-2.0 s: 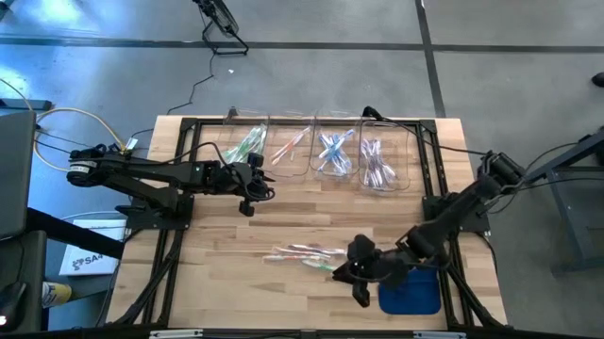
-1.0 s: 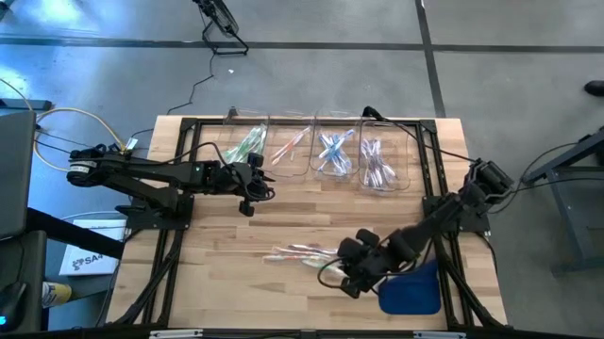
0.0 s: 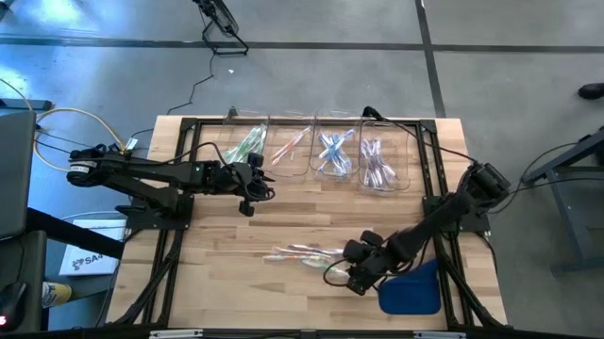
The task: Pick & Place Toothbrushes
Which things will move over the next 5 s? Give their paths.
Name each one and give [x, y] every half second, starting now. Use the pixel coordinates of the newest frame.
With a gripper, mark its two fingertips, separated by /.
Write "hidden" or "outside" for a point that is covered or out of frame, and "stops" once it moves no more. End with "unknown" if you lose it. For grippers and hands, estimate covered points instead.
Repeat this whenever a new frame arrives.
green wrapped toothbrush: [328, 268] [328, 268] [328, 268] [327, 269] [327, 270] [327, 270] [326, 267] [324, 247] [319, 219] [316, 189] [310, 170]
orange wrapped toothbrush: [292, 257] [292, 257] [292, 258] [292, 258] [292, 260] [292, 261] [289, 260] [278, 248] stops
robot's left gripper: [275, 181]/[273, 188] [275, 181]/[273, 188] [275, 181]/[273, 188] [275, 181]/[273, 188] [275, 181]/[273, 188] [275, 181]/[273, 188] [273, 174]/[272, 181] [272, 173]/[271, 179] [281, 167]/[282, 174] [286, 156]/[285, 164] [301, 154]/[298, 163]
robot's right gripper: [347, 270]/[350, 261] [349, 282]/[351, 273] [348, 278]/[350, 270] [348, 276]/[349, 274] [352, 279]/[353, 279] [353, 280]/[353, 279] [354, 277]/[354, 277] [348, 256]/[348, 256] [338, 226]/[338, 226] [336, 197]/[336, 197] [332, 176]/[332, 176]

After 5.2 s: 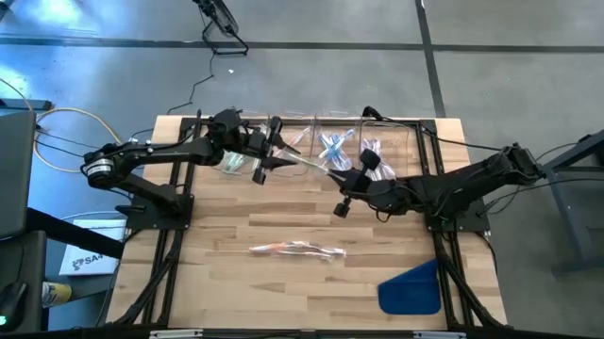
green wrapped toothbrush: [308, 163] [308, 161] [308, 161] [309, 160] [309, 156] [309, 156] [305, 152] [295, 141] [265, 132] [252, 139] [250, 144]
robot's left gripper: [301, 156]/[298, 164] [302, 157]/[299, 166] [304, 150]/[302, 159] [307, 145]/[304, 163] [310, 150]/[307, 169] [309, 154]/[308, 162] [309, 157]/[309, 159] [298, 139]/[298, 141] [262, 122]/[263, 124] [244, 138]/[245, 139] [244, 148]/[244, 150]
robot's right gripper: [329, 172]/[329, 171] [330, 170]/[330, 170] [330, 169]/[331, 169] [331, 168]/[331, 167] [330, 165]/[330, 165] [330, 165]/[330, 165] [330, 166]/[331, 164] [335, 178]/[342, 166] [344, 182]/[352, 170] [348, 178]/[356, 168] [349, 178]/[357, 168]

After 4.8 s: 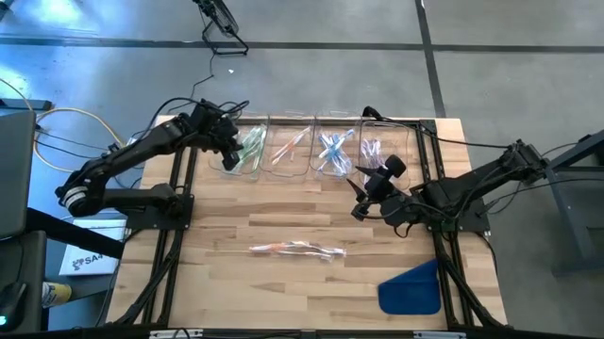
robot's left gripper: [242, 145]/[242, 146] [249, 147]/[250, 149] [246, 134]/[250, 143] [260, 126]/[263, 136] [265, 134]/[267, 145] [263, 146]/[262, 153] [262, 180]/[262, 183] [264, 216]/[264, 216] [267, 220]/[267, 221] [279, 227]/[273, 236] [284, 236]/[279, 247]
robot's right gripper: [348, 178]/[356, 168] [349, 178]/[357, 168] [349, 178]/[357, 168] [346, 185]/[353, 174] [344, 191]/[350, 179] [344, 190]/[350, 179] [344, 190]/[350, 179] [344, 189]/[350, 178] [342, 183]/[349, 172] stops

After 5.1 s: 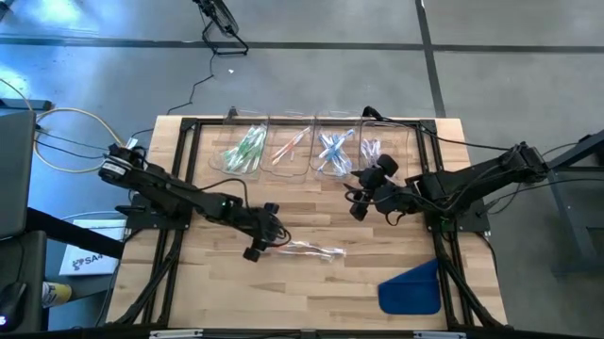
orange wrapped toothbrush: [278, 248] [278, 247] [276, 246] [275, 246] [278, 223] [284, 184] [290, 145] [293, 135] [294, 133] [294, 136] [293, 141]
orange and white wrapped toothbrush: [302, 252] [303, 253] [302, 257] [301, 263] [300, 266] stops
robot's left gripper: [283, 236]/[278, 247] [281, 240]/[277, 250] [279, 242]/[275, 252] [278, 245]/[277, 247] [281, 234]/[281, 235] [282, 193]/[281, 193] [286, 149]/[286, 150] [291, 133]/[291, 133] [290, 132]/[291, 133] [289, 137]/[290, 137] [288, 135]/[291, 138]

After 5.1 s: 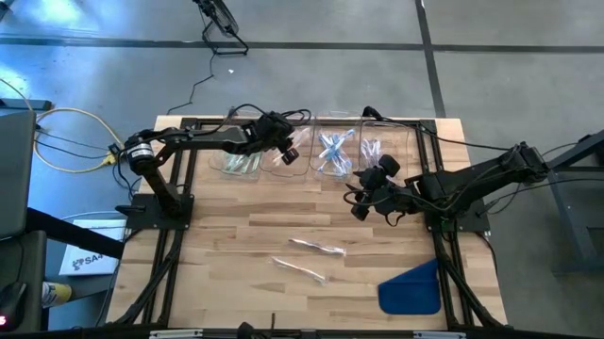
robot's left gripper: [289, 133]/[292, 138] [292, 131]/[295, 138] [292, 131]/[295, 138] [294, 132]/[296, 139] [306, 136]/[306, 144] [298, 157]/[298, 166] [286, 212]/[281, 219] [286, 214]/[282, 221] [285, 217]/[280, 224] [281, 239]/[275, 245] [283, 250]/[278, 256]

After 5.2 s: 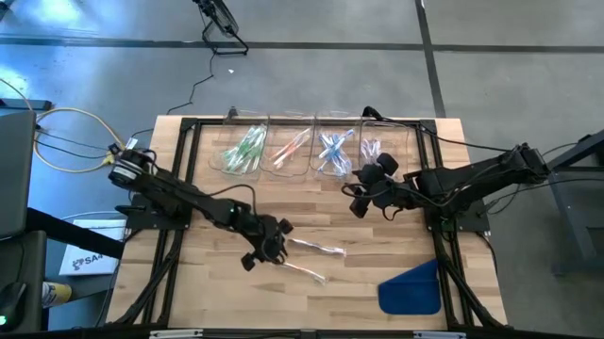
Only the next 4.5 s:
orange and white wrapped toothbrush: [298, 269] [298, 269] [298, 269] [298, 273] [298, 278] [301, 276] [305, 258] [302, 198] [297, 155] [293, 136]
robot's left gripper: [287, 257]/[281, 262] [289, 264]/[283, 270] [284, 263]/[278, 269] [287, 265]/[281, 271] [286, 266]/[285, 267] [287, 266]/[286, 267] [293, 251]/[293, 252] [293, 209]/[292, 210] [283, 144]/[284, 145] [277, 141]/[278, 142]

